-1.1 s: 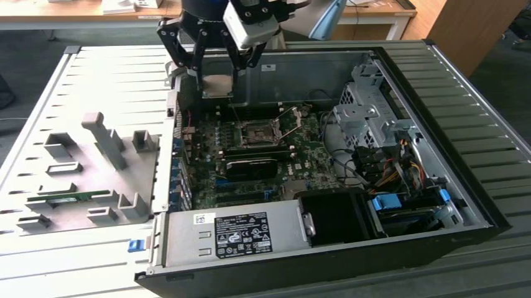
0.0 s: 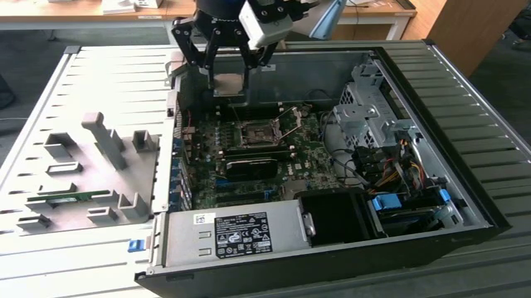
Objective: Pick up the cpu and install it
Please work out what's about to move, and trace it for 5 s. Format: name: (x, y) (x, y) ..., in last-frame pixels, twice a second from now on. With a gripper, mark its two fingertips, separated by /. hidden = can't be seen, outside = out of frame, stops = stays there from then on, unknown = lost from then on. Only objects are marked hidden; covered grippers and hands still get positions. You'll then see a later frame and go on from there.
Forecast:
square silver CPU: (228, 84) (232, 84) (237, 83) (241, 82) (245, 81) (249, 81) stops
gripper: (244, 92)/(216, 93) (248, 91)/(220, 92) (253, 90)/(225, 91) (257, 88)/(229, 90) (260, 88)/(232, 89) (264, 87)/(236, 88) (267, 87)/(239, 88) stops

